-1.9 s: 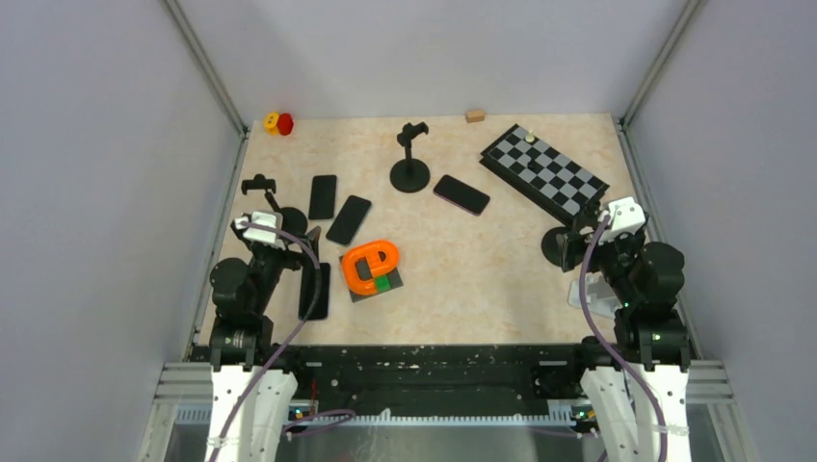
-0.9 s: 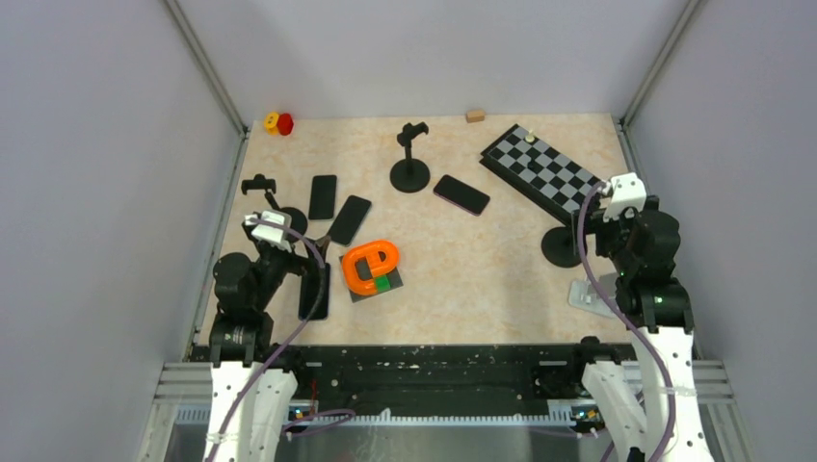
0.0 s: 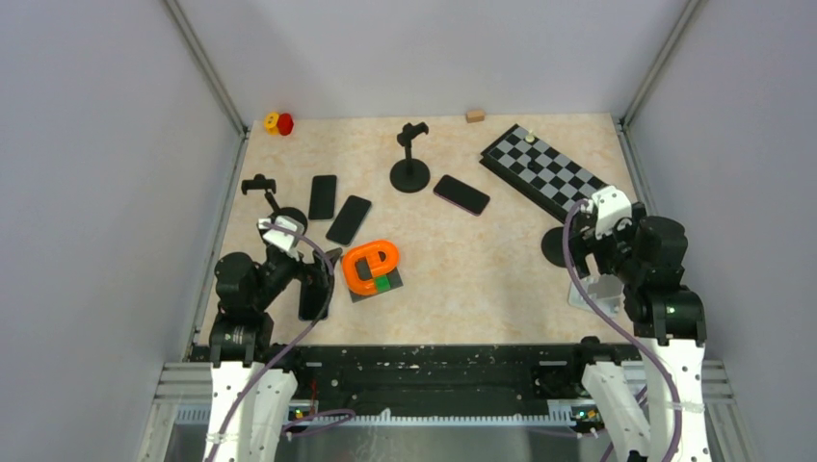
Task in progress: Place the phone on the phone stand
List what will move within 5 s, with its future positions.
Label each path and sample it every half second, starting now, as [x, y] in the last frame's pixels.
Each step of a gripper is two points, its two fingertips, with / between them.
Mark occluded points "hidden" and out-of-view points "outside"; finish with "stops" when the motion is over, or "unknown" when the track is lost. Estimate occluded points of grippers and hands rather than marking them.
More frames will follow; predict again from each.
black round-base phone stand: [566, 240] [566, 240] [566, 240] [539, 244] [511, 247] [479, 247] [470, 250] stops
left gripper: [341, 249]/[324, 277] [343, 253]/[325, 281] [345, 253]/[325, 281] [345, 253]/[327, 281] [345, 244]/[329, 270] [344, 220]/[330, 242] [345, 212]/[334, 231] [352, 199]/[342, 222] [367, 182]/[358, 214] [375, 206]/[354, 204] [369, 221]/[347, 210]
right gripper: [582, 274]/[572, 239] [586, 253]/[571, 226] [585, 231]/[573, 212] [555, 231]/[548, 213] [526, 231]/[522, 214] [497, 231]/[496, 213] [484, 250]/[478, 224] [493, 276]/[477, 250] [514, 287]/[491, 261] stops

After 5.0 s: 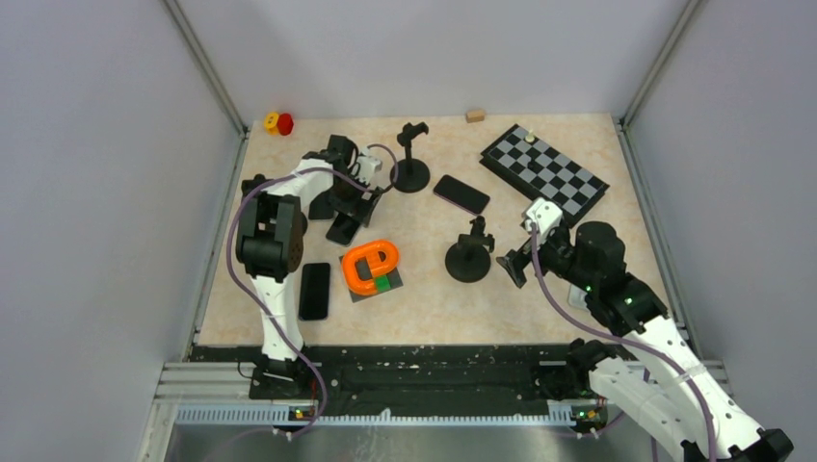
black smartphone: [349, 219] [348, 220] [348, 222] [351, 226] [361, 221] [379, 213] [397, 210] [402, 208] [407, 214] [421, 212] [434, 211]
left gripper: [369, 222]/[346, 211] [365, 225]/[343, 213] [362, 227]/[341, 215] [366, 229]/[345, 218] [376, 224]/[357, 211] [395, 215]/[375, 202] [415, 212]/[394, 198] [420, 209]/[398, 195] [422, 219]/[400, 206] [427, 227]/[408, 214] [431, 234]/[415, 221]
right gripper: [520, 286]/[497, 259] [519, 287]/[495, 260] [515, 279]/[493, 253] [501, 241]/[485, 216] [480, 211]/[463, 190] [452, 192]/[437, 177] [438, 189]/[427, 170] [437, 184]/[426, 169] [443, 185]/[431, 172] [448, 196]/[440, 185] [452, 206]/[448, 196]

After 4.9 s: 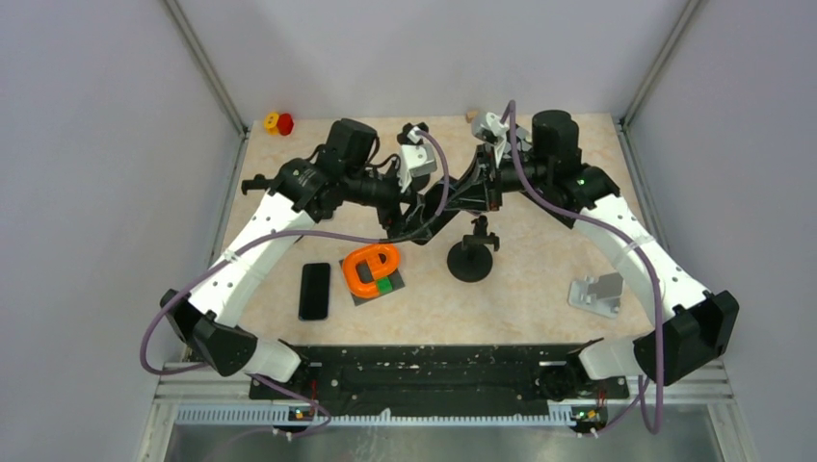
black smartphone: [434, 211] [434, 213] [434, 213] [433, 208] [429, 187] [436, 179] [441, 180] [442, 180] [442, 181] [477, 175] [508, 173]
left gripper: [430, 234]/[415, 221] [435, 234]/[419, 222] [436, 234]/[420, 222] [435, 229]/[420, 218] [435, 208]/[423, 198] [447, 202]/[435, 193] [451, 203]/[439, 194] [452, 203]/[439, 194] [452, 205]/[439, 195] [450, 219]/[435, 203] [463, 247]/[456, 225]
right gripper: [452, 205]/[448, 195] [451, 212]/[447, 202] [451, 212]/[448, 202] [451, 209]/[450, 195] [448, 197]/[457, 167] [446, 182]/[459, 157] [442, 175]/[452, 161] [437, 179]/[445, 169] [435, 176]/[443, 169] [470, 171]/[479, 164] [501, 168]/[511, 161]

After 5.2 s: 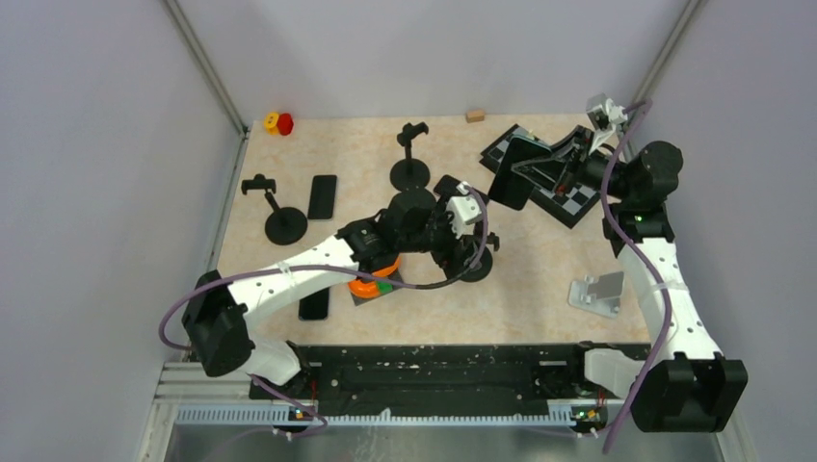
black smartphone: [518, 174] [519, 176] [520, 178] [520, 178] [519, 177] [510, 182] [483, 198] [450, 223] [435, 227] [438, 226] [444, 221]
left gripper: [475, 264]/[475, 240] [474, 258]/[476, 235] [467, 249]/[471, 233] [465, 246]/[468, 234] [464, 245]/[468, 234] [463, 238]/[467, 228] [462, 221]/[465, 211] stops
right gripper: [512, 167]/[522, 161] [513, 171]/[523, 164] [513, 173]/[523, 166] [512, 173]/[522, 167] [512, 172]/[522, 166] [503, 178]/[513, 171] [478, 196]/[488, 188] [446, 221]/[452, 212] [431, 226]/[439, 217] [434, 225]/[442, 216] [440, 220]/[447, 211]

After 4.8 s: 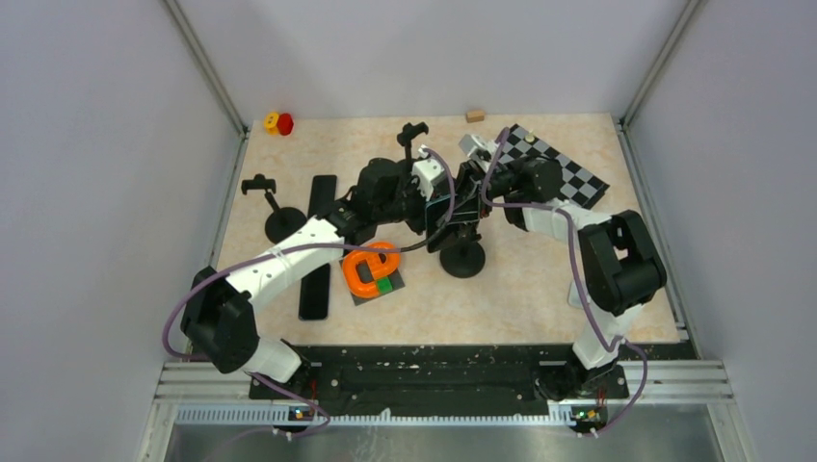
black smartphone: [442, 223] [447, 219] [451, 216] [455, 218] [464, 220] [468, 219] [469, 218] stops
right gripper: [438, 222]/[446, 213] [442, 218]/[449, 209] [445, 217]/[452, 208] [449, 219]/[457, 210] [455, 221]/[463, 212] [460, 219]/[468, 211] [462, 215]/[471, 209] stops

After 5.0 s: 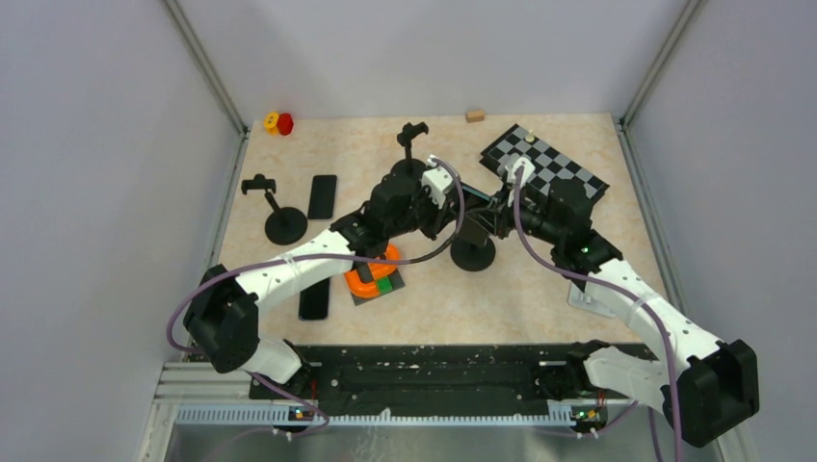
black smartphone: [474, 216] [474, 216] [474, 217] [476, 220] [488, 203] [488, 204] [488, 204] [488, 204] [486, 204] [480, 207] [465, 214]
black round-base phone stand: [474, 241] [474, 241] [474, 241] [475, 239] [490, 223] [490, 223] [490, 223] [490, 223] [490, 223] [480, 223] [459, 233]
left gripper: [465, 221]/[467, 211] [465, 221]/[467, 211] [465, 222]/[468, 212] [467, 225]/[469, 215] [474, 267]/[477, 253] [473, 265]/[471, 247] [465, 252]/[457, 230] [461, 244]/[447, 218] [460, 243]/[446, 217] [451, 231]/[437, 211] [464, 232]/[459, 209]
right gripper: [466, 213]/[475, 207] [466, 213]/[475, 207] [467, 215]/[476, 208] [469, 220]/[478, 211] [485, 202]/[494, 197] [487, 206]/[496, 198] [490, 220]/[499, 199] [492, 228]/[500, 199] [490, 227]/[499, 204] [481, 223]/[490, 212] [468, 231]/[475, 221]

